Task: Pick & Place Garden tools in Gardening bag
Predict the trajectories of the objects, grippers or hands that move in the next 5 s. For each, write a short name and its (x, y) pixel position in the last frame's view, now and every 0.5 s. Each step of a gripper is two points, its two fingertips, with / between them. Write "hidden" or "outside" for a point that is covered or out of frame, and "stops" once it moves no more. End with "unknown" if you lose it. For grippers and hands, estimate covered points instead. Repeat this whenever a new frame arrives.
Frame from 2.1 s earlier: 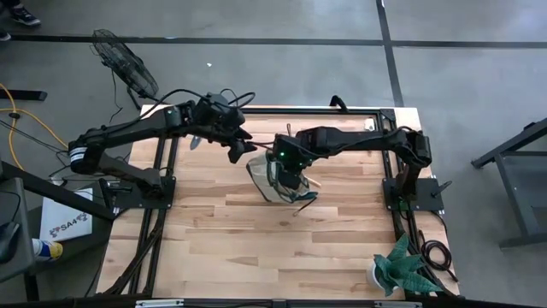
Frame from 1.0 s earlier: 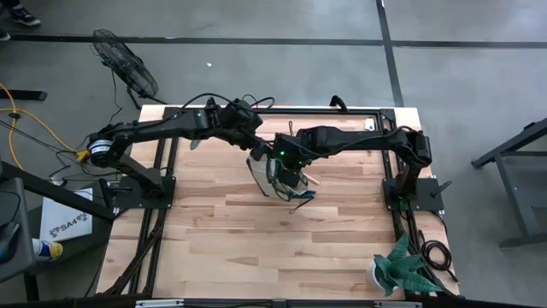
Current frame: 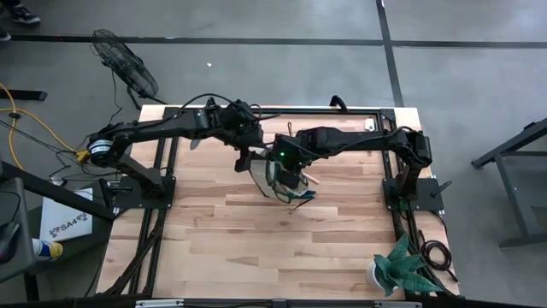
robot's left gripper: (266, 149)/(265, 159) (269, 154)/(266, 164) (269, 153)/(267, 163) (267, 159)/(267, 159) (261, 160)/(261, 160) (258, 158)/(258, 158) (257, 157)/(257, 157) (258, 157)/(258, 157) (258, 158)/(258, 158) stops
robot's right gripper: (288, 165)/(288, 163) (288, 166)/(289, 164) (287, 166)/(288, 164) (287, 166)/(288, 164) (286, 171)/(292, 159) (299, 179)/(307, 169) (299, 192)/(311, 184) (291, 194)/(300, 183) (287, 189)/(293, 177) (295, 189)/(296, 186) (300, 178)/(300, 178)

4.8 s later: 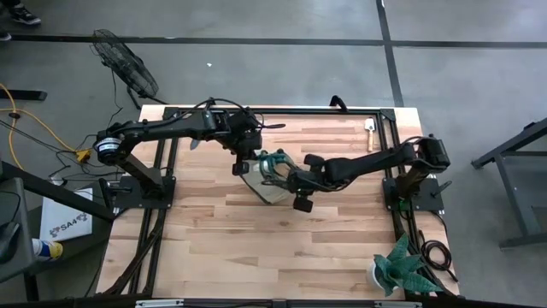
canvas gardening bag with green trim: (270, 177) (274, 180) (275, 180) (279, 176) (280, 180) stops
robot's left gripper: (256, 159)/(256, 159) (259, 172)/(259, 172) (259, 174)/(259, 174) (261, 178)/(261, 178) (261, 179)/(261, 179) (260, 169)/(260, 177) (271, 150)/(272, 163) (281, 144)/(281, 156) (291, 147)/(289, 159) (296, 144)/(294, 156) (303, 144)/(302, 154)
robot's right gripper: (297, 184)/(297, 184) (301, 176)/(301, 175) (301, 173)/(301, 172) (304, 164)/(304, 163) (303, 172)/(303, 172) (303, 174)/(303, 174) (303, 175)/(303, 175) (303, 178)/(303, 178) stops

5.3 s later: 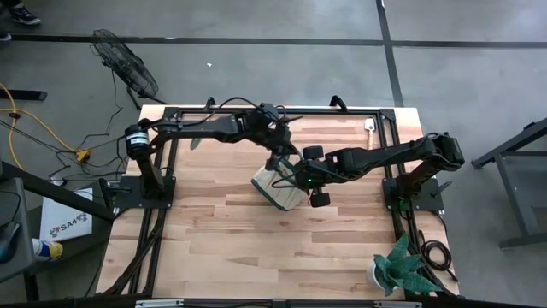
canvas gardening bag with green trim: (280, 182) (279, 183) (276, 184) (274, 183) (274, 182) (274, 181) (273, 181) (273, 182) (269, 186) (260, 197) (263, 201)
wooden-handled garden tool: hidden hidden hidden (275, 161) (275, 161) (275, 161) hidden hidden hidden hidden (259, 172)
robot's left gripper: (298, 153)/(298, 154) (291, 153)/(291, 154) (288, 157)/(288, 157) (285, 152)/(285, 152) (284, 151)/(284, 151) (283, 152)/(283, 152) (281, 153)/(281, 153) (282, 156)/(282, 156) (281, 181)/(281, 181) (282, 207)/(282, 207) (285, 217)/(285, 217)
robot's right gripper: (304, 179)/(304, 179) (304, 180)/(304, 179) (308, 185)/(310, 174) (296, 186)/(303, 178) (288, 202)/(294, 194) (286, 206)/(286, 206) (284, 200)/(284, 200) (286, 204)/(286, 204) (286, 198)/(286, 198) (288, 205)/(288, 205) (302, 213)/(302, 213)

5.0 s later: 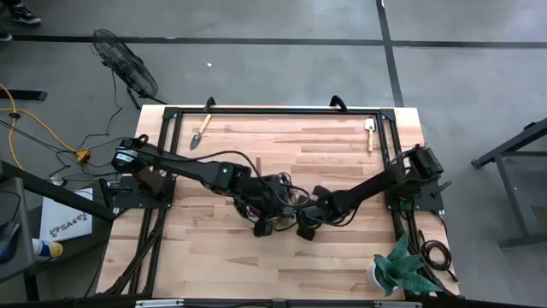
canvas gardening bag with green trim: (263, 201) (265, 205) (266, 210) stops
wooden-handled garden tool: (259, 172) (264, 175) (268, 178) stops
robot's left gripper: (285, 217)/(285, 217) (272, 214)/(272, 214) (271, 224)/(271, 224) (272, 230)/(272, 230) (278, 221)/(278, 225) (277, 205)/(277, 217) (257, 179)/(261, 190) (228, 135)/(236, 143) (213, 118)/(221, 122) (205, 118)/(213, 121) (203, 118)/(210, 121)
robot's right gripper: (302, 213)/(302, 213) (324, 207)/(324, 207) (323, 195)/(323, 195) (321, 189)/(321, 188) (320, 189)/(320, 189) (320, 188)/(320, 188) (322, 185)/(322, 184) (321, 180)/(321, 180) (320, 168)/(320, 168) (318, 161)/(318, 160) (317, 160)/(319, 159)

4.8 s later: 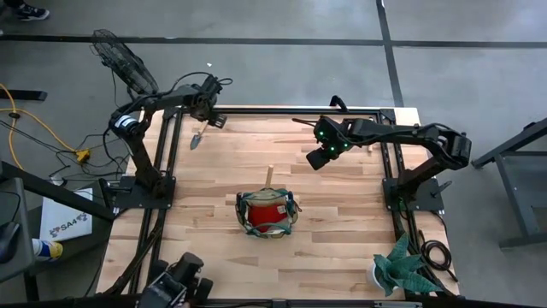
pointed trowel with wooden handle: (200, 133) (200, 133) (201, 133) (205, 135) (213, 138) (221, 142) (230, 157) (241, 180) (256, 201) (258, 230) (263, 247)
robot's left gripper: (204, 118)/(211, 121) (204, 119)/(211, 122) (204, 124)/(210, 126) (206, 126)/(208, 127) (212, 112)/(214, 113) (223, 128)/(225, 129) (235, 151)/(238, 153) (240, 168)/(244, 171) (257, 190)/(260, 193) (259, 222)/(262, 225) (265, 244)/(267, 247)
robot's right gripper: (317, 160)/(319, 159) (316, 159)/(318, 157) (315, 158)/(317, 157) (315, 158)/(317, 157) (315, 158)/(317, 157) (314, 154)/(316, 153) (314, 152)/(316, 150) (312, 151)/(314, 149) (307, 147)/(309, 146) stops

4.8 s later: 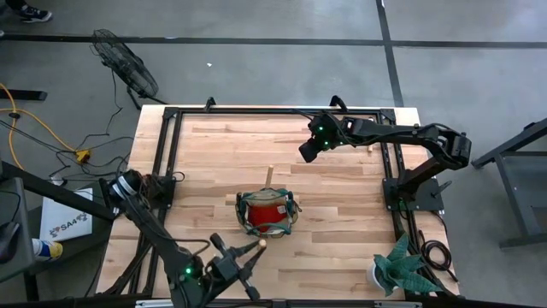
pointed trowel with wooden handle: (260, 248) (268, 246) (271, 241) (272, 236) (273, 230) (276, 226) (280, 224) (282, 224) (282, 224) (284, 218) (287, 206)
robot's left gripper: (263, 241)/(265, 244) (271, 240)/(273, 243) (272, 235)/(275, 238) (273, 230)/(276, 233) (275, 223)/(277, 226) (280, 215)/(283, 217) (287, 213)/(290, 215) (286, 214)/(289, 217) (287, 213)/(290, 216) (288, 210)/(291, 213) (294, 190)/(297, 192)
robot's right gripper: (305, 146)/(307, 144) (305, 146)/(307, 144) (305, 146)/(307, 144) (305, 145)/(307, 144) (305, 146)/(307, 144) (305, 145)/(307, 144) (303, 144)/(305, 143) (303, 144)/(305, 142) (299, 144)/(301, 143) (310, 155)/(311, 154) (323, 158)/(323, 157)

